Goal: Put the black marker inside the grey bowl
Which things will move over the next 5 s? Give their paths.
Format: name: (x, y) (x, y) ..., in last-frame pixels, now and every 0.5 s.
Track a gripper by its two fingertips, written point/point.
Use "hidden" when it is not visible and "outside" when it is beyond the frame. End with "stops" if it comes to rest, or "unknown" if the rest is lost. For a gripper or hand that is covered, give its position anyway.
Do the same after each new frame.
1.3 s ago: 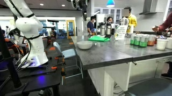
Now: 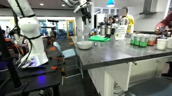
gripper: (90, 23)/(86, 25) (86, 27)/(81, 29) (86, 27)/(81, 28) (96, 28)/(89, 29) (100, 32)/(93, 33) (100, 37)/(93, 37) (98, 39)/(92, 39) (96, 44)/(91, 43) (97, 43)/(92, 44) (98, 43)/(92, 43) (96, 45)/(94, 45)

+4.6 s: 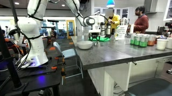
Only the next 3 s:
black marker: (95, 44) (95, 43) (96, 40) (94, 35) (89, 36) (85, 39) hidden
gripper: (97, 44)/(92, 44) (96, 45)/(95, 45) (97, 41)/(96, 41) (96, 36)/(94, 36) (90, 36)/(89, 36) (86, 38)/(84, 38) (88, 35)/(81, 36)

